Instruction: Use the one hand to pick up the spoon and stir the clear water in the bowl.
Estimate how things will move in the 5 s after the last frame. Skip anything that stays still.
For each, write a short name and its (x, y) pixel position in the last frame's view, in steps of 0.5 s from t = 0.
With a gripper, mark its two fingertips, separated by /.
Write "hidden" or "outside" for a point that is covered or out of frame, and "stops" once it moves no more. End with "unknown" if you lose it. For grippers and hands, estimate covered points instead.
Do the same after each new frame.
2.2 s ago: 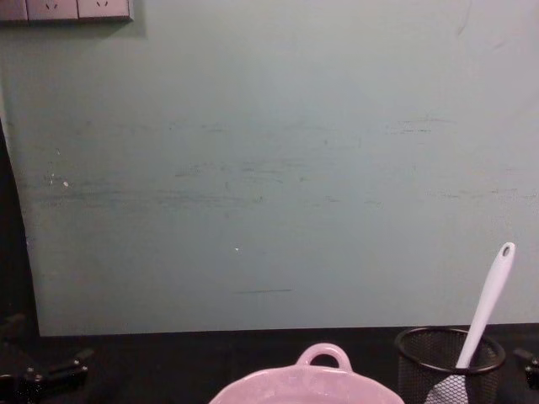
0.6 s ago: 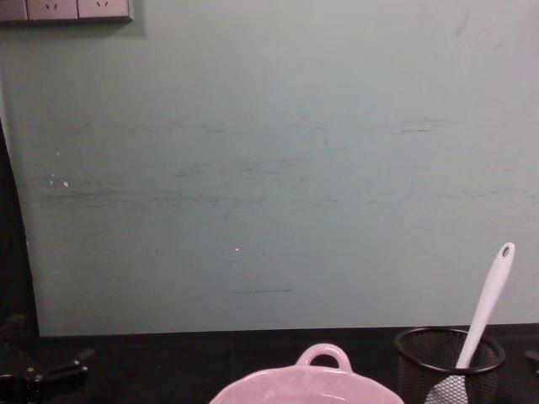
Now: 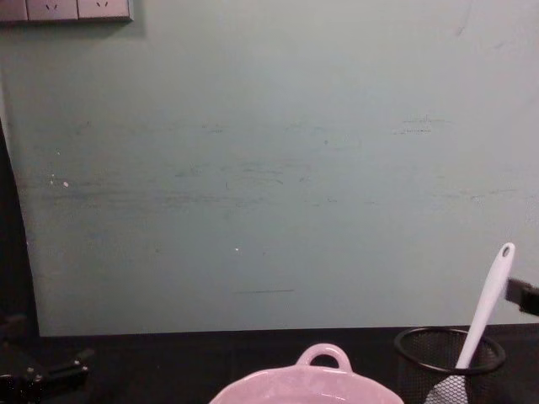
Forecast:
white silicone spatula spoon: (473, 340) (473, 340) (473, 340) (473, 339) (464, 309) (452, 272) (450, 250) (447, 229) (446, 221) (446, 221) (349, 226)
robot's right gripper: (512, 290)/outside (477, 250)/(524, 273) (475, 248)/(505, 271) (484, 254)/(494, 262) (478, 228)/(484, 231) (438, 170)/(445, 170) (427, 115)/(434, 115) (428, 118)/(434, 118) (428, 119)/(434, 120) (425, 120)/(432, 120) (331, 120)/(337, 120)

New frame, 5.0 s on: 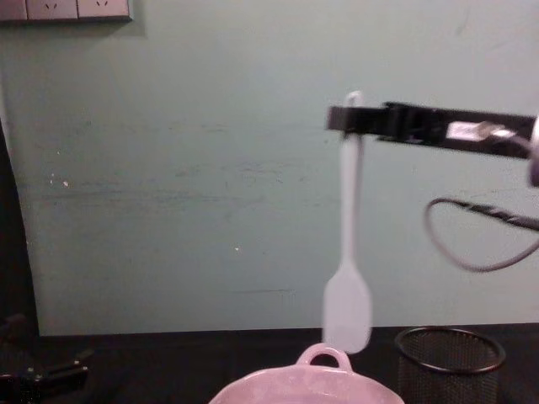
white silicone spatula spoon: (349, 226) (282, 310) (268, 346) (267, 328) (323, 331) (330, 346) (274, 343) (278, 332) (326, 320) (336, 332) (285, 335)
robot's right gripper: (331, 120)/(337, 120) (258, 210)/(264, 208) (243, 245)/(250, 244) (248, 231)/(254, 230) (307, 229)/(313, 228) (311, 245)/(317, 244) (241, 248)/(247, 246) (241, 230)/(247, 228) (305, 218)/(311, 217) (323, 233)/(329, 232) (259, 237)/(265, 237)

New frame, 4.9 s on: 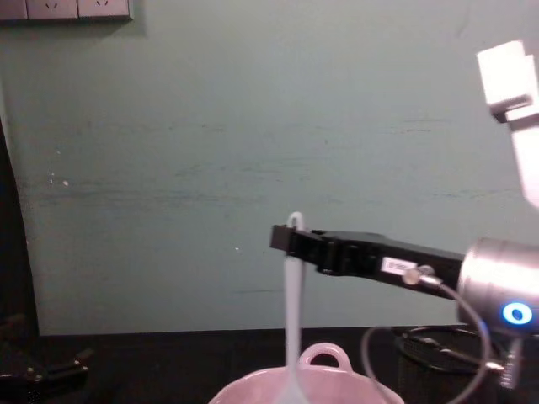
white silicone spatula spoon: (293, 338) (251, 322) (299, 314) (295, 319) (277, 327) (260, 335) (285, 328) (327, 326) (331, 326) (311, 323) (292, 320)
robot's right gripper: (275, 235)/(282, 235) (236, 223)/(242, 223) (284, 213)/(290, 213) (333, 223)/(339, 222) (310, 238)/(316, 237) (244, 240)/(251, 240) (263, 231)/(269, 231) (315, 226)/(321, 226) (312, 240)/(318, 239) (250, 240)/(256, 239) (251, 225)/(257, 225)

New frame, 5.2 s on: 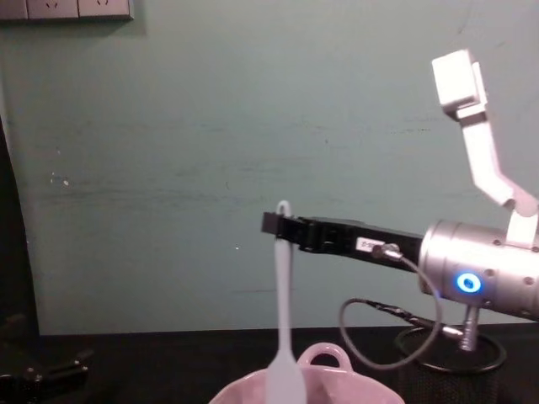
white silicone spatula spoon: (284, 319) (344, 325) (330, 338) (270, 335) (281, 323) (328, 322) (312, 334) (288, 343) (295, 329) (302, 316) (316, 343)
robot's right gripper: (270, 221)/(276, 221) (325, 227)/(331, 226) (312, 236)/(319, 235) (245, 235)/(252, 235) (261, 226)/(267, 225) (315, 226)/(321, 225) (316, 237)/(322, 236) (257, 241)/(263, 241) (239, 229)/(245, 228) (287, 220)/(293, 220) (294, 242)/(301, 241)

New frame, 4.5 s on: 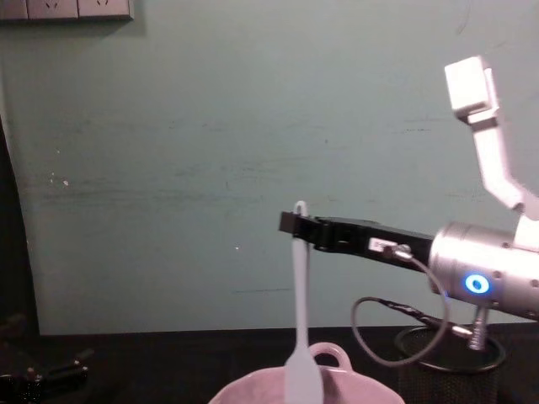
white silicone spatula spoon: (302, 316) (316, 343) (294, 314) (354, 225) (435, 214) (455, 252) (460, 298) (463, 327) (466, 334) (469, 339) (470, 341)
robot's right gripper: (287, 220)/(293, 220) (294, 242)/(301, 241) (266, 225)/(272, 224) (335, 104)/(341, 105) (437, 101)/(444, 101) (463, 176)/(469, 177) (465, 220)/(471, 222) (469, 234)/(474, 236) (474, 248)/(479, 252) (478, 252)/(490, 262) (469, 260)/(498, 281)

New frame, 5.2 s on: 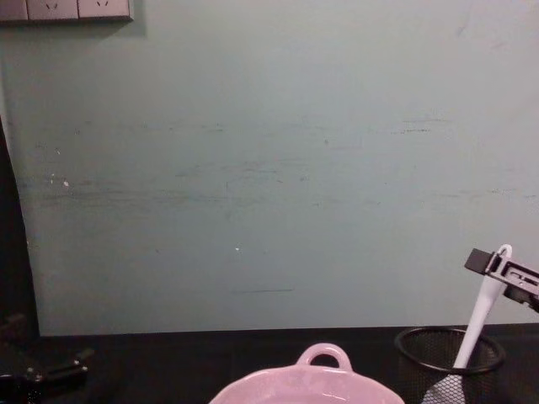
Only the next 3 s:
robot's right gripper: (471, 260)/(507, 285) (537, 297)/outside (522, 349)/outside (502, 348)/outside (497, 346)/outside stops

